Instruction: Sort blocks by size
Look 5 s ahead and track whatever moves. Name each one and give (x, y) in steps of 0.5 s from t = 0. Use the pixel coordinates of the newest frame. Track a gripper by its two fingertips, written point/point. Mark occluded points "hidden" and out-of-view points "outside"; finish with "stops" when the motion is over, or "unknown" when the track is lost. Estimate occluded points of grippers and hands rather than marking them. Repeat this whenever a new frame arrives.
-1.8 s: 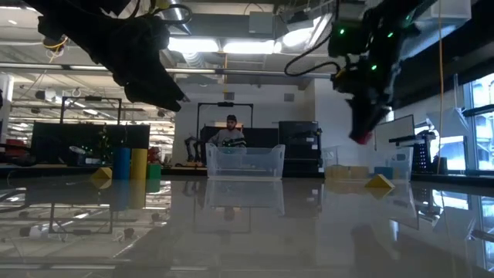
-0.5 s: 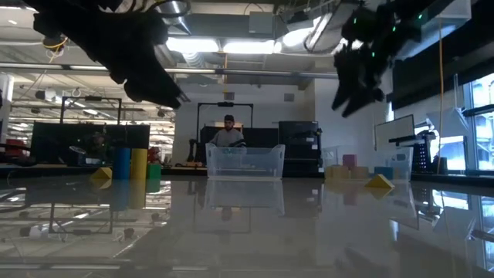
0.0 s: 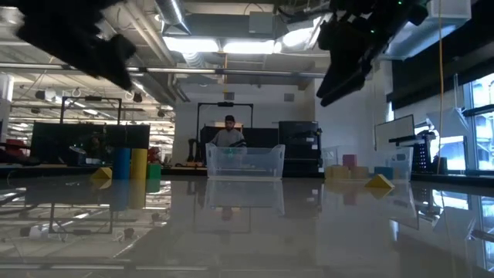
red block: hidden hidden hidden hidden (91, 130) (207, 100) (285, 101) (326, 120) (344, 147) (353, 169) (360, 173)
robot's left gripper: (132, 88)/(105, 78) outside outside outside (100, 134)/(84, 135) (247, 80)/(250, 79) (289, 97)/(295, 96) (335, 116)/(342, 115) (337, 126)/(345, 124) (337, 122)/(350, 119) (316, 73)/(326, 70)
robot's right gripper: (319, 97)/(323, 105) (321, 101)/(325, 108) (320, 100)/(324, 108) (321, 101)/(324, 108) (326, 92)/(329, 100) (330, 76)/(335, 80) (333, 80)/(340, 81) (345, 62)/(352, 65) (353, 64)/(360, 67) (352, 63)/(360, 67) (358, 69)/(365, 72)

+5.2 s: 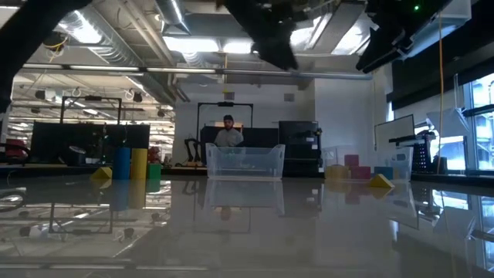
blue cylinder: (121, 164) (121, 164) (121, 164) (121, 164) (121, 164) (121, 164) (121, 164) (151, 140) (201, 101) (224, 103) (228, 138)
robot's left gripper: (287, 68)/(296, 67) (219, 69)/(224, 66) (163, 80)/(171, 76) (130, 104)/(141, 103) (121, 125)/(133, 128) (115, 146)/(128, 149) (119, 159)/(127, 161) (130, 147)/(136, 147) (198, 94)/(203, 91) (224, 99)/(229, 98) (229, 131)/(233, 131)
robot's right gripper: (358, 69)/(365, 72) (352, 71)/(360, 73) (342, 82)/(348, 82) (340, 91)/(346, 90) (341, 91)/(346, 90) (340, 91)/(346, 90) (340, 91)/(346, 90) (340, 90)/(345, 90) (338, 89)/(343, 89) stops

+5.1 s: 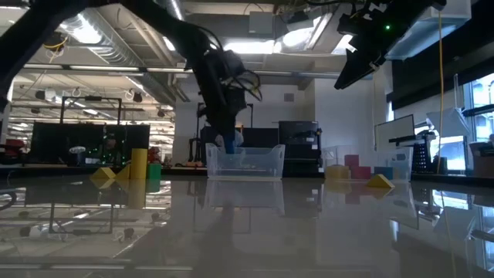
blue cylinder: (228, 145) (227, 159) (227, 164) stops
yellow cylinder: (139, 164) (139, 164) (139, 164) (139, 164) (139, 164) (139, 164) (139, 164) (139, 164) (157, 140) (205, 107) (223, 115)
robot's left gripper: (228, 137)/(233, 138) (226, 159)/(230, 160) (224, 158)/(231, 160) (225, 119)/(232, 119) (198, 83)/(201, 79) (152, 130)/(150, 131) (142, 148)/(142, 151) (142, 160)/(144, 162) (156, 138)/(157, 138) (214, 94)/(219, 93) (226, 117)/(231, 117)

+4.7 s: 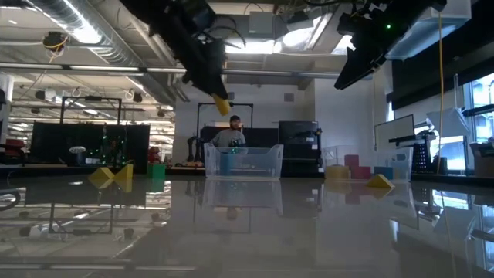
yellow cylinder: (220, 102) (224, 124) (226, 144) (220, 154) (220, 158) (221, 161) stops
robot's left gripper: (221, 98)/(225, 97) (229, 131)/(233, 132) (230, 136)/(234, 137) (222, 150)/(226, 151) (223, 158)/(228, 159) (223, 148)/(230, 149) (209, 103)/(214, 101) (158, 87)/(160, 81) (74, 104)/(57, 91) outside outside
robot's right gripper: (337, 88)/(341, 89) (337, 88)/(341, 89) (337, 88)/(341, 89) (337, 88)/(340, 89) (336, 92)/(339, 93) (336, 95)/(339, 95) (335, 94)/(337, 93) (334, 93)/(336, 93) (334, 93)/(336, 93) (341, 97)/(342, 98) (341, 97)/(342, 98)

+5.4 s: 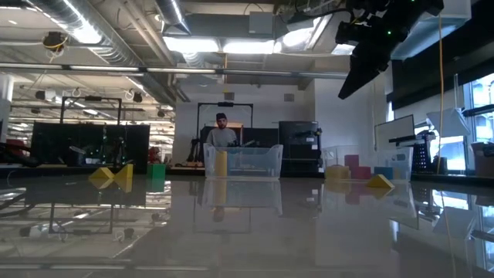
plain wooden cylinder: hidden hidden hidden (162, 92) (201, 89) (234, 87) (244, 85) (247, 104) (247, 142) (246, 151) (246, 159)
robot's left gripper: outside outside outside (99, 107)/(91, 102) (206, 89)/(208, 85) (241, 90)/(243, 86) (252, 77)/(255, 73) (252, 103)/(257, 101) (248, 145)/(254, 143) (246, 156)/(251, 155) (244, 156)/(253, 155)
robot's right gripper: (341, 97)/(342, 98) (341, 97)/(342, 98) (339, 96)/(341, 97) (316, 83)/(318, 85) (279, 86)/(283, 94) (256, 79)/(256, 79) (255, 99)/(255, 99) (297, 87)/(297, 87) (295, 93)/(296, 93) stops

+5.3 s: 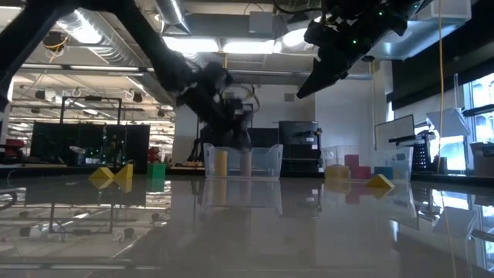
green cylinder: hidden hidden hidden hidden hidden hidden hidden hidden (200, 102) (237, 102) (255, 92)
robot's left gripper: (244, 149)/(252, 147) (230, 90)/(236, 87) (141, 81)/(142, 71) outside outside outside outside (66, 104)/(59, 97) (200, 100)/(202, 97) (232, 101)/(233, 100) (249, 85)/(252, 82)
robot's right gripper: (299, 97)/(299, 97) (300, 98)/(300, 98) (300, 98)/(300, 98) (301, 99)/(301, 99) (303, 101)/(303, 101) (304, 101)/(303, 101) (302, 100)/(302, 100) (294, 89)/(294, 89) (251, 83)/(251, 83) (238, 102)/(238, 103) (258, 109)/(258, 110)

